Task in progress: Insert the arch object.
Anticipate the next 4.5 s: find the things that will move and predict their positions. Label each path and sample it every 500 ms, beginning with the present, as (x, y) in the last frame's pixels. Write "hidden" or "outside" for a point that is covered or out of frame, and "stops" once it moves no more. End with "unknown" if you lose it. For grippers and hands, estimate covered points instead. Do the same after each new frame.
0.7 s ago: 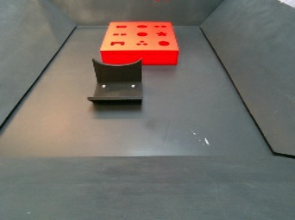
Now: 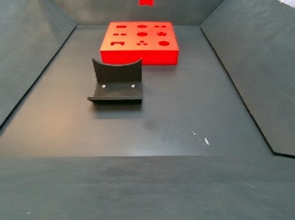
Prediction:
red arch peg: (146, 2) (133, 8) (124, 12) (119, 13) (115, 14) (114, 16) (117, 18) (117, 20) stops

